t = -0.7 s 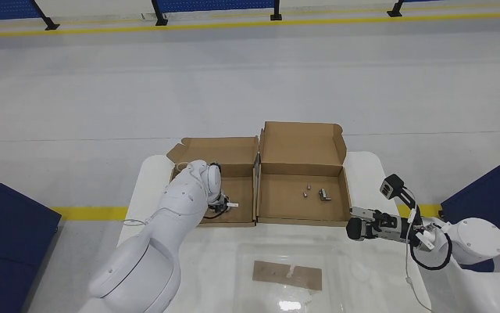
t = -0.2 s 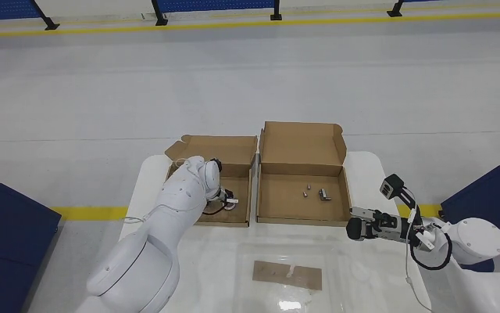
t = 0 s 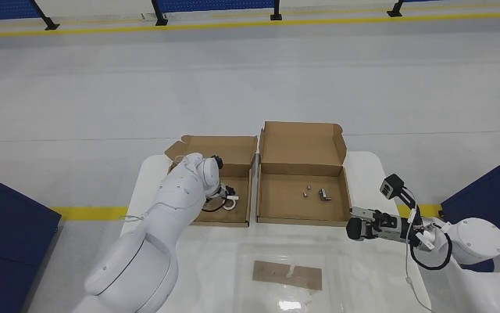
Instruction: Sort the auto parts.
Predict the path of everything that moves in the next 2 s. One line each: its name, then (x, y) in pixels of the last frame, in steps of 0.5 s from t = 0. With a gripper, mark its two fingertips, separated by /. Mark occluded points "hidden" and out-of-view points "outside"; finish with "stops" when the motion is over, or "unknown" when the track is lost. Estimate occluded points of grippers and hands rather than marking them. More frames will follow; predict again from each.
left gripper: (232, 191)/(220, 200) (234, 185)/(218, 193) (245, 176)/(227, 186) (255, 171)/(236, 187) (251, 198)/(236, 218)

